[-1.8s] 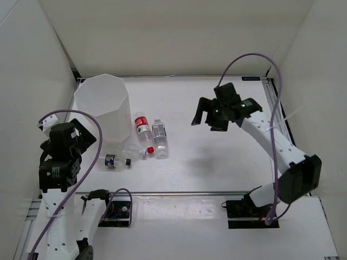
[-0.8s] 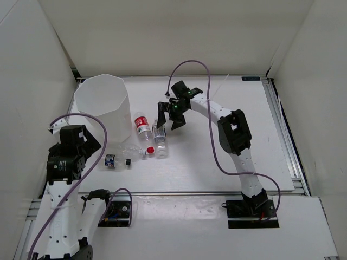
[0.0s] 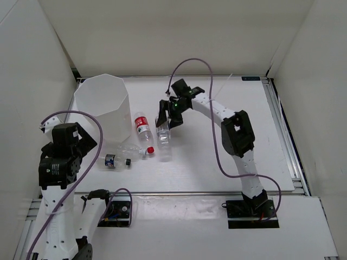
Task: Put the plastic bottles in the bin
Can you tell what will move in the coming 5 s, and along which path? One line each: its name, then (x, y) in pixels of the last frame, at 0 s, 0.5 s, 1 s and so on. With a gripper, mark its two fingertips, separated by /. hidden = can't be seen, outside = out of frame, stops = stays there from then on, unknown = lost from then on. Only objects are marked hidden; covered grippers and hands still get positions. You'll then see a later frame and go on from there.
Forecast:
clear bottle with grey-blue label: (163, 133) (141, 66) (120, 89) hidden hidden hidden hidden hidden hidden hidden hidden
bottle with red label and red cap: (144, 132) (144, 132) (144, 132) (144, 132) (142, 132) (142, 133) (143, 134) (150, 131) (137, 88) (116, 84) (112, 102)
small bottle with dark label and black cap: (114, 161) (114, 161) (114, 161) (114, 161) (112, 165) (111, 167) stops
clear unlabelled bottle with white cap: (126, 151) (126, 151) (126, 151) (126, 151) (116, 152) (111, 154) stops
robot's left gripper: (69, 155)/(87, 141) (73, 158)/(92, 144) (78, 152)/(98, 142) (77, 153)/(97, 141) (81, 157)/(99, 144) (83, 160)/(101, 146) (88, 163)/(105, 150) (94, 172)/(109, 157) (98, 181)/(112, 165) (96, 181)/(112, 167) (103, 176)/(116, 161)
robot's right gripper: (158, 126)/(168, 128) (138, 60)/(147, 63) (110, 76)/(124, 77) (148, 72)/(164, 73) (148, 135)/(162, 133) (142, 131)/(156, 132) (140, 124)/(152, 132) (152, 129)/(158, 133) (145, 78)/(151, 81) (112, 67)/(128, 63) (133, 56)/(154, 50)

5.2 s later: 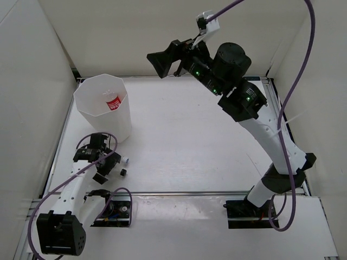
small bottle with dark label and black cap: (111, 168) (109, 170) (98, 125) (95, 96) (105, 109) stops
clear unlabelled bottle with white cap: (110, 154) (112, 152) (111, 150) (110, 149) (110, 149) (110, 149) (111, 151) (114, 157) (108, 148) (85, 90) (96, 97)
robot's left gripper: (106, 178)/(117, 163) (110, 176)/(115, 168) (94, 139)/(100, 128) (88, 100)/(101, 84) (81, 146)/(81, 126) (96, 157)/(90, 139) (94, 155)/(88, 139) (102, 156)/(101, 145) (92, 150)/(91, 138) (56, 83)/(61, 69) (55, 88)/(72, 72)
robot's right gripper: (148, 55)/(169, 47) (153, 69)/(173, 61) (156, 73)/(176, 67) (158, 73)/(178, 67) (168, 77)/(187, 72) (171, 83)/(189, 78) (186, 86)/(204, 82) (190, 87)/(208, 85) (189, 91)/(207, 91) (187, 96)/(204, 96) (186, 94)/(203, 96)

